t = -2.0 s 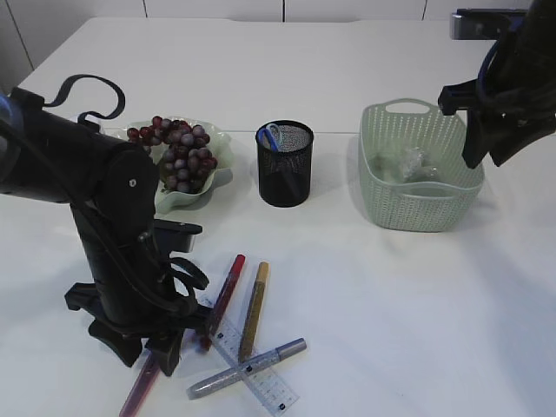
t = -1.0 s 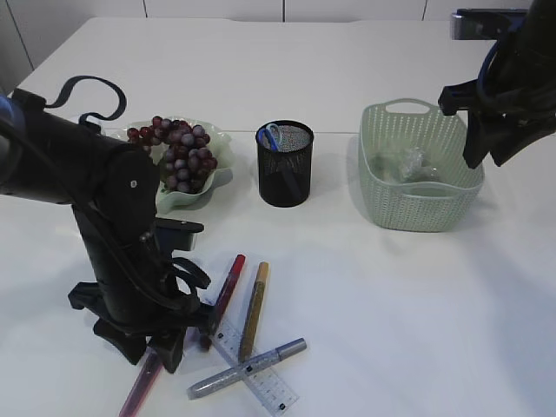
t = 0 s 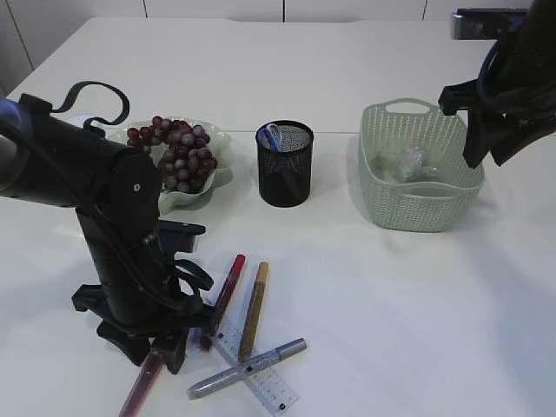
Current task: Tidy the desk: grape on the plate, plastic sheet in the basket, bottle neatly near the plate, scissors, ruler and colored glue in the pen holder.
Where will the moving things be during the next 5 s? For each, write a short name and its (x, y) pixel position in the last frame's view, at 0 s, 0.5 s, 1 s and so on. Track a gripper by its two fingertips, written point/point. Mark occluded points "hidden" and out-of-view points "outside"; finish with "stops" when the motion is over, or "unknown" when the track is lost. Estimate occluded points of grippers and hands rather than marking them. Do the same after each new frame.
pink scissors: (156, 361) (156, 361) (157, 363) (158, 365) (157, 366) (153, 371) (147, 378) (141, 383) (139, 381) (140, 377) (144, 374)
robot's left gripper: (148, 360)/(178, 366) (152, 361)/(177, 366) (154, 361)/(174, 366) (155, 360)/(170, 364) (155, 360)/(170, 364) (146, 372)/(162, 375) (135, 384)/(152, 388) (131, 388)/(148, 392) (128, 385)/(145, 390) (129, 382)/(147, 387) (141, 370)/(159, 374)

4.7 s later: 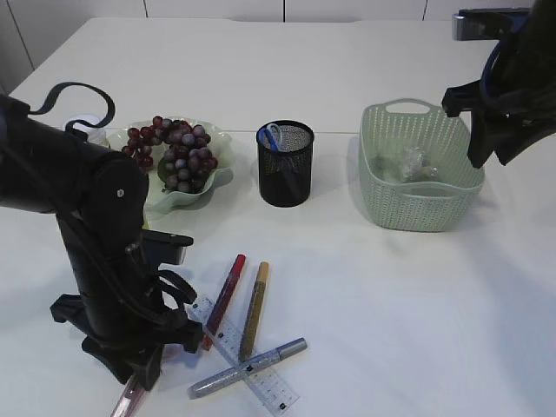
pink scissors: (142, 375) (145, 374) (146, 374) (145, 376) (145, 376) (145, 377) (145, 379) (145, 380) (141, 379) (134, 376) (131, 367)
robot's left gripper: (133, 378)/(151, 382) (142, 369)/(160, 374) (140, 370)/(166, 375) (138, 378)/(164, 383) (138, 378)/(164, 383) (142, 381)/(158, 384) (142, 382)/(156, 384) (142, 381)/(156, 384) (137, 376)/(151, 378) (129, 380)/(143, 382) (125, 371)/(140, 374)

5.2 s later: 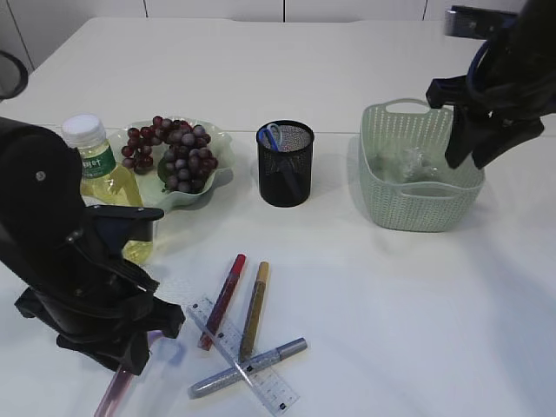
pink scissors: (130, 363) (140, 341) (149, 320) (168, 292) (183, 255) (195, 227) (206, 183) (213, 149) (233, 112) (253, 74) (273, 52)
robot's left gripper: (126, 364)/(140, 366) (133, 346)/(147, 348) (142, 322)/(156, 323) (165, 290)/(179, 290) (180, 260)/(193, 260) (194, 231)/(207, 230) (204, 189)/(217, 190) (211, 155)/(223, 156) (223, 115)/(235, 115) (251, 80)/(262, 81) (270, 55)/(281, 56)
robot's right gripper: (450, 160)/(474, 161) (390, 146)/(411, 153) (367, 132)/(386, 141) (349, 117)/(367, 128) (348, 116)/(366, 127) (348, 117)/(366, 127) (400, 150)/(420, 152) (463, 160)/(487, 157) (475, 171)/(499, 168) (479, 165)/(503, 162) (472, 156)/(497, 153)

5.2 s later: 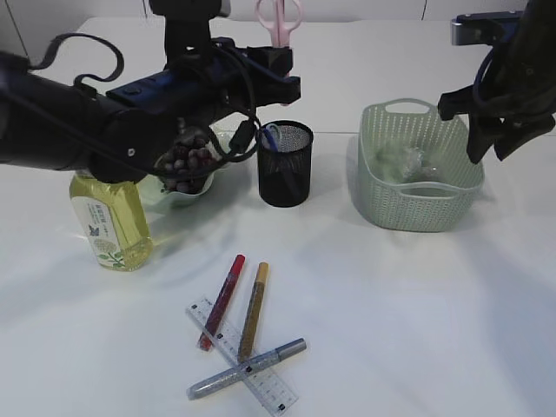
pink scissors: (281, 46) (299, 75) (290, 96) (283, 96) (284, 106) (284, 106) (287, 141) (285, 158) stops
robot's left gripper: (281, 57)/(292, 59) (300, 72)/(311, 74) (292, 90)/(302, 92) (285, 90)/(295, 92) (286, 99)/(296, 101) (286, 99)/(296, 101) (285, 99)/(297, 100) (284, 98)/(298, 99) (265, 84)/(281, 87) (198, 55)/(219, 57) (105, 24)/(130, 24)
robot's right gripper: (474, 155)/(498, 152) (479, 153)/(504, 149) (481, 151)/(505, 147) (480, 150)/(504, 146) (480, 149)/(504, 145) (478, 147)/(502, 143) (478, 147)/(502, 143) (478, 147)/(502, 143) (489, 136)/(514, 132) (453, 116)/(478, 114) (359, 128)/(382, 123)

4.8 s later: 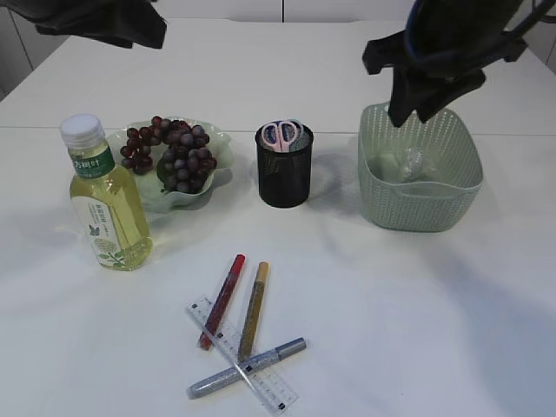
robot's left gripper: (139, 37)/(162, 37) (16, 8)/(55, 5) outside outside stops
robot's right gripper: (396, 117)/(420, 114) (306, 149)/(330, 142) (255, 225)/(281, 213) (211, 302)/(241, 282) (197, 344)/(231, 319) (187, 340)/(218, 315) (205, 346)/(232, 320) (210, 341)/(237, 315) (210, 341)/(237, 315) (210, 344)/(236, 317) (206, 340)/(233, 315)

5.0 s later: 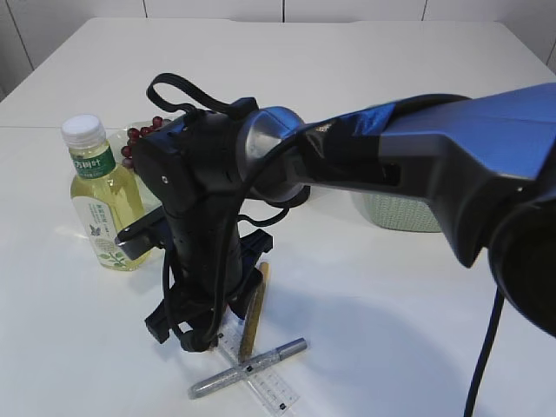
clear plastic ruler: (242, 355) (245, 358) (247, 362) (253, 363) (258, 364) (245, 351) (231, 337) (233, 304) (241, 254) (249, 203) (266, 135)
silver glitter glue pen: (248, 368) (249, 370) (251, 371) (251, 374) (251, 376) (252, 380) stops
robot's right gripper: (206, 340)/(233, 315) (207, 342)/(233, 316) (210, 350)/(236, 324) (212, 354)/(237, 328) (217, 353)/(237, 332) (202, 334)/(223, 315) (192, 327)/(213, 308) (192, 310)/(215, 291) (199, 246)/(223, 227) (220, 206)/(243, 185) (238, 107)/(262, 90)

